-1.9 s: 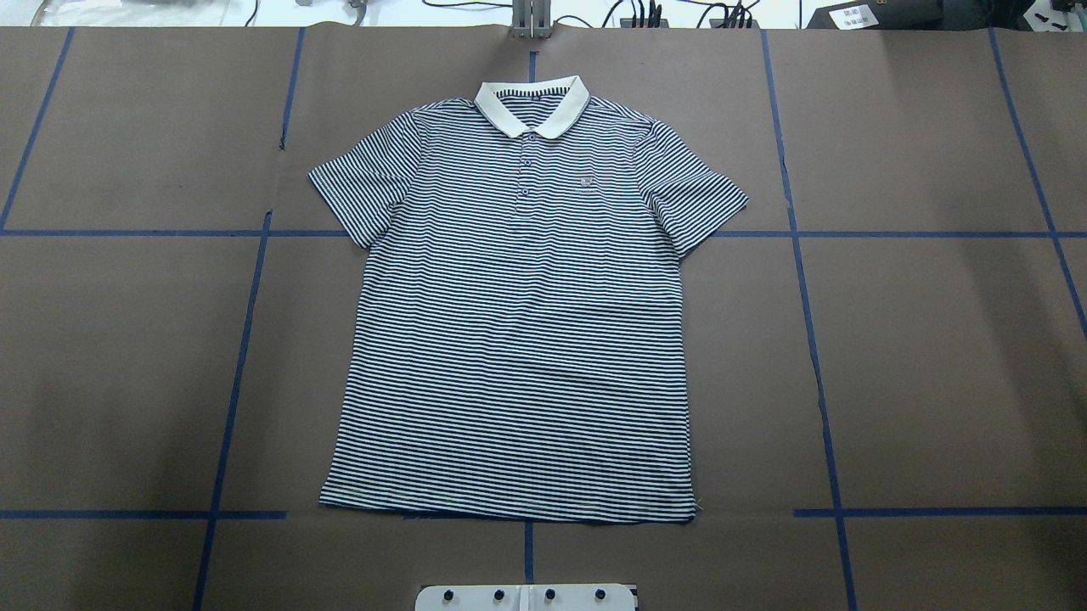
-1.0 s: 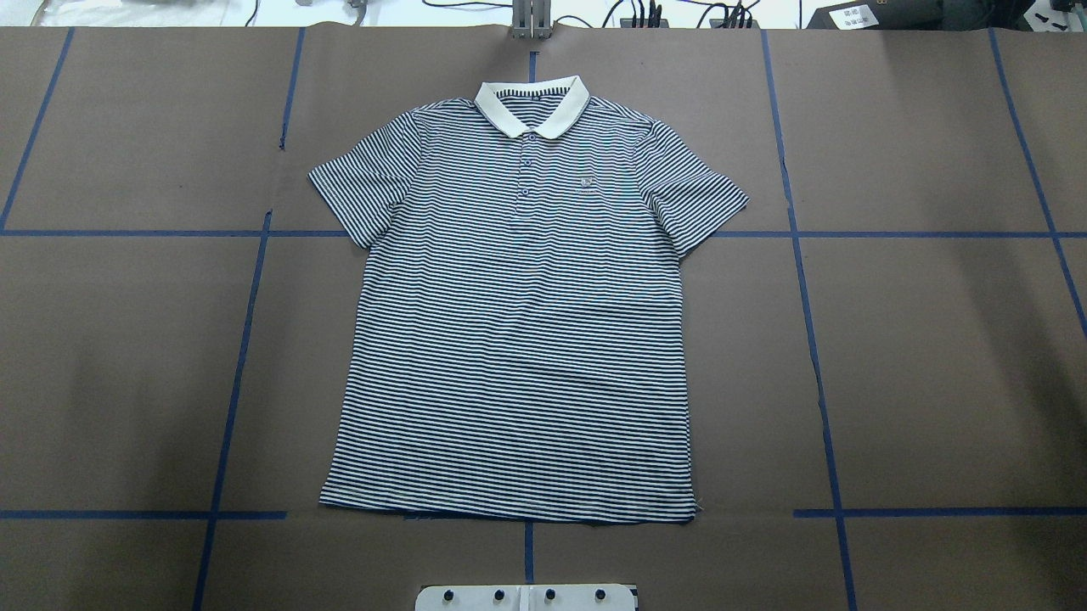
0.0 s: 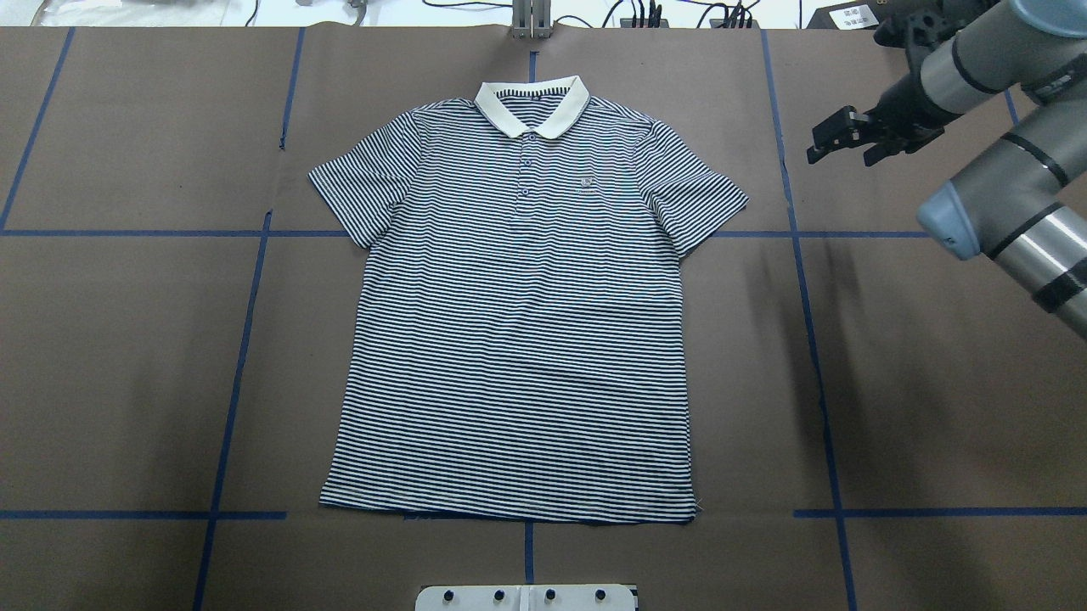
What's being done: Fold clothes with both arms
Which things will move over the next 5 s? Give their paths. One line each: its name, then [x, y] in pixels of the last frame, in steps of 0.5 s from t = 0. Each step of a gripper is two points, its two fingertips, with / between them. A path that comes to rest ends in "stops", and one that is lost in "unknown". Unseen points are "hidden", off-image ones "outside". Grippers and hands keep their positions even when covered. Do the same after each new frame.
robot's right gripper: [813, 160]/[866, 162] [725, 140]/[777, 151] [696, 178]/[744, 189] [703, 189]/[743, 198] [722, 186]/[761, 195] [738, 194]/[755, 197] [735, 190]/[735, 190] [717, 182]/[717, 182] [654, 174]/[654, 174] [607, 162]/[607, 162] [580, 166]/[599, 172]

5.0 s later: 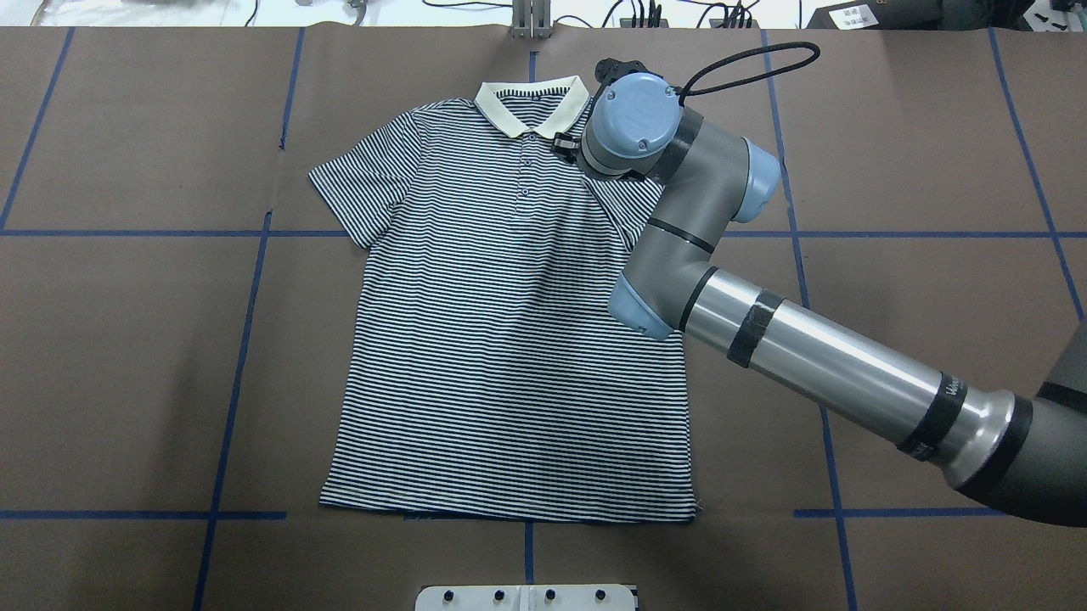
robot's left gripper: outside [111, 124]/[159, 135] [289, 138]/[340, 143] [303, 156]/[347, 160] [299, 165]/[342, 170] [315, 172]/[343, 175] [353, 148]/[354, 149] [399, 143]/[400, 143] [437, 168]/[438, 168] [448, 172]/[452, 172] [424, 174]/[465, 170]
robot's right gripper: [582, 166]/[598, 171] [590, 169]/[643, 187] [654, 178]/[711, 200] [664, 181]/[721, 203] [663, 182]/[719, 204] [661, 182]/[718, 204] [662, 183]/[719, 205] [662, 185]/[718, 206] [662, 186]/[718, 207] [662, 188]/[718, 209] [619, 220]/[675, 244]

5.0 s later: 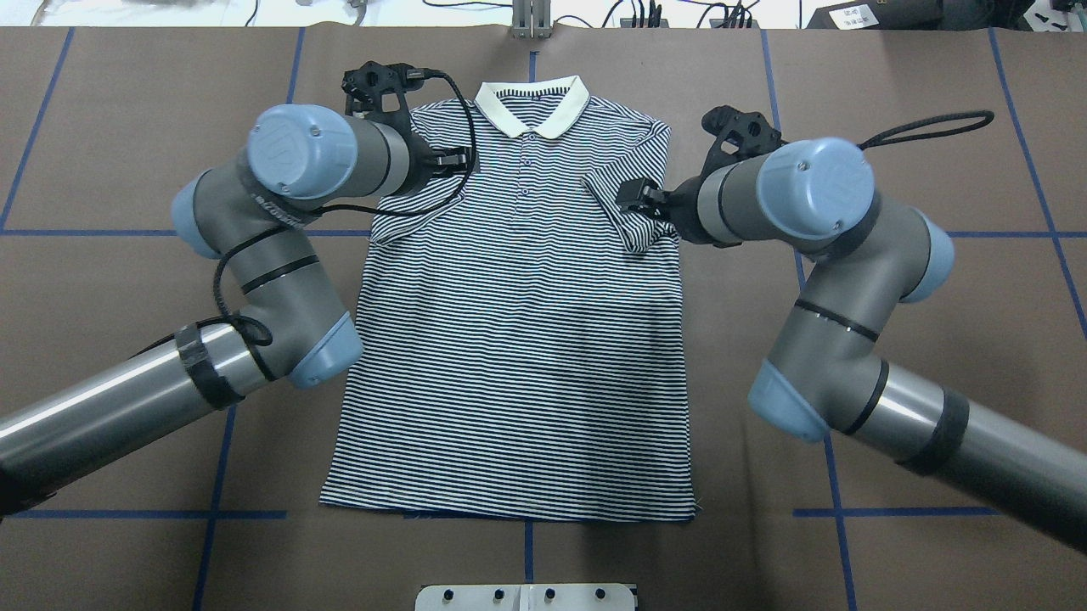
robot's left gripper: [428, 172]/[467, 168] [397, 197]/[441, 194] [385, 204]/[428, 200] [376, 208]/[419, 205] [374, 209]/[418, 205] [373, 209]/[417, 205] [373, 209]/[416, 205] [372, 210]/[416, 205] [371, 210]/[414, 205] [386, 243]/[428, 231] [379, 398]/[425, 382]
robot's right gripper: [624, 214]/[681, 237] [604, 371]/[660, 403] [661, 448]/[702, 477] [666, 469]/[701, 494] [667, 478]/[699, 501] [669, 491]/[695, 510] [669, 498]/[695, 516] [673, 499]/[698, 516] [684, 507]/[685, 508] [683, 504]/[684, 505] [697, 507]/[698, 508]

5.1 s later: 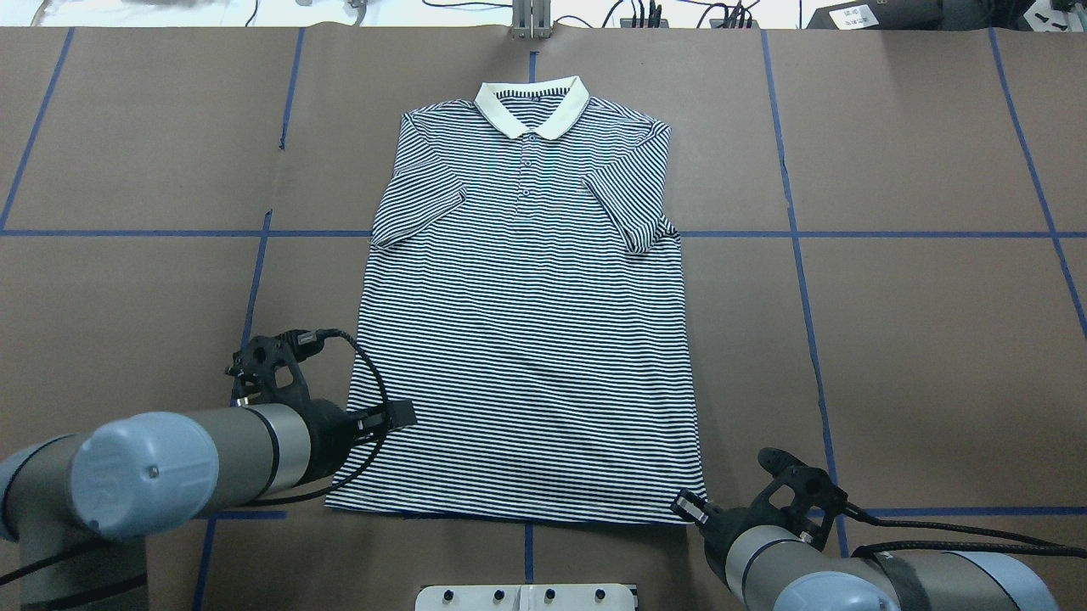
striped polo shirt: [525, 317] [526, 319] [527, 319] [527, 319] [527, 319] [527, 319] [527, 321] [530, 352] [530, 357] [526, 311] [525, 271]
robot's left gripper: [368, 428]/[414, 413] [342, 485]/[389, 471] [330, 494]/[375, 482] [324, 497]/[367, 486] [322, 499]/[362, 488] [324, 501]/[352, 493] [342, 501]/[342, 501] [346, 537]/[346, 537] [348, 588]/[348, 587] [352, 350]/[352, 350] [359, 211]/[359, 211]
robot's right gripper: [698, 508]/[699, 509] [701, 511]/[702, 512] [702, 513]/[703, 514] [701, 513]/[702, 514] [700, 514]/[701, 514] [700, 513]/[701, 514] [701, 514]/[702, 514] [710, 532]/[711, 533] [733, 528]/[735, 529] [669, 363]/[671, 363] [670, 227]/[671, 228]

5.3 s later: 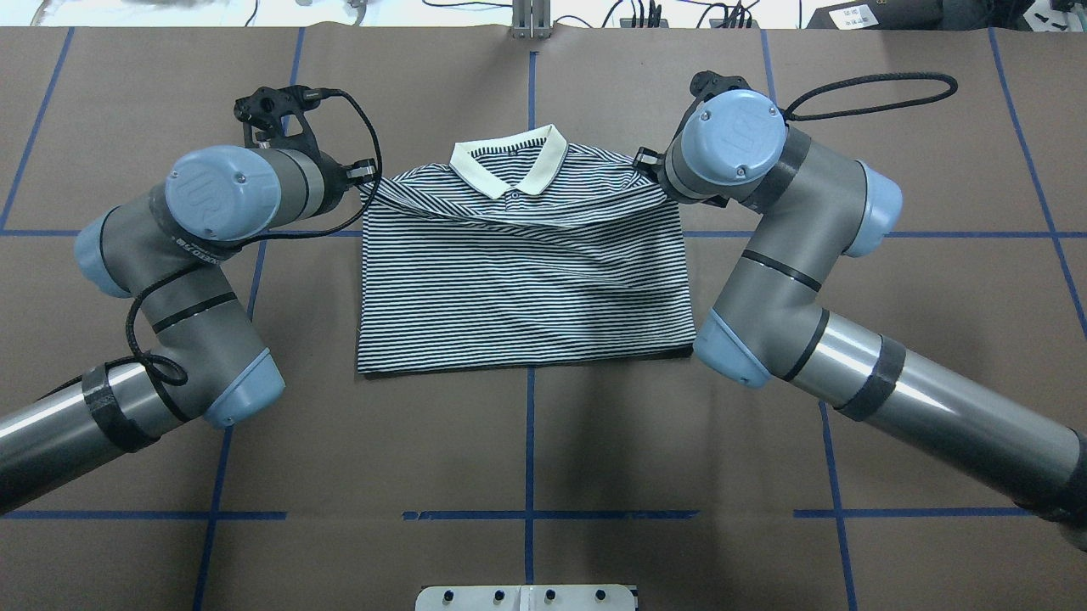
robot's left gripper: [353, 178]/[354, 178] [350, 168]/[351, 168] [351, 172]/[354, 172] [349, 174]/[363, 171] [356, 167]/[371, 163] [354, 169]/[369, 165] stops
robot's right gripper: [670, 188]/[671, 188] [661, 159]/[662, 160] [659, 157]/[661, 157] [648, 153]/[669, 163] [643, 155]/[671, 172] [662, 233]/[697, 258] [660, 280]/[693, 304] [665, 298]/[696, 320] [669, 317]/[697, 336] stops

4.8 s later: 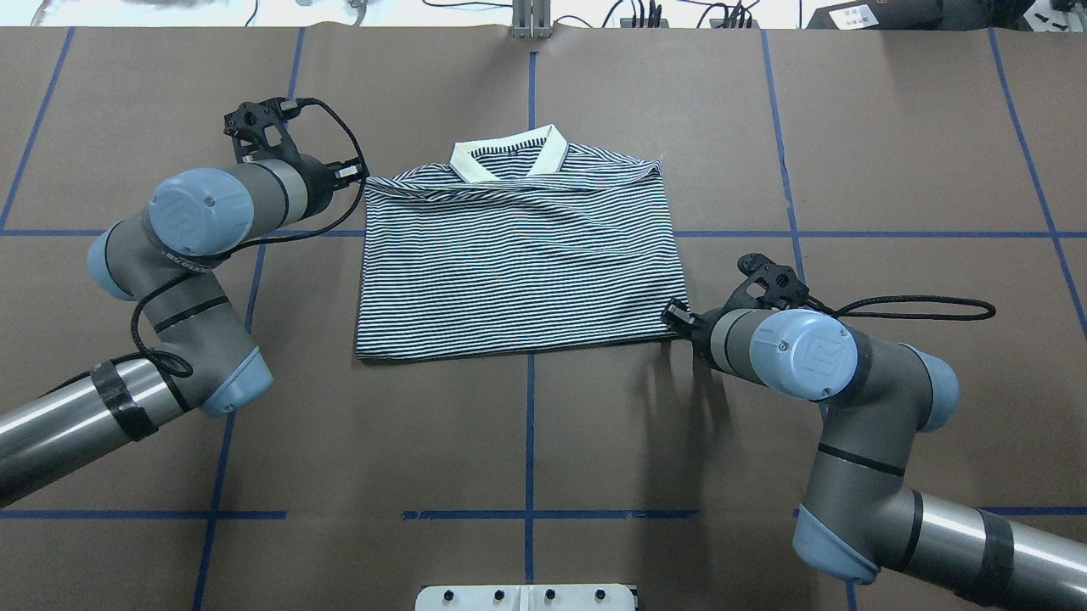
striped polo shirt: [523, 253] [523, 253] [525, 254] [534, 261] [594, 342] [626, 411] [630, 426] stops
robot's left gripper: [347, 174]/[363, 169] [346, 175]/[362, 170] [344, 175]/[361, 171] [345, 175]/[362, 170] [356, 170]/[372, 165] [391, 186]/[409, 179] [427, 313]/[449, 300] [426, 404]/[460, 384] [422, 439]/[456, 419] [407, 401]/[436, 385] [408, 398]/[438, 382]
robot's right gripper: [672, 323]/[698, 341] [676, 324]/[696, 338] [682, 325]/[686, 327] [705, 337]/[706, 337] [744, 482]/[745, 482] [750, 606]/outside [723, 459]/[784, 495] [725, 386]/[786, 418] [731, 369]/[792, 398] stops

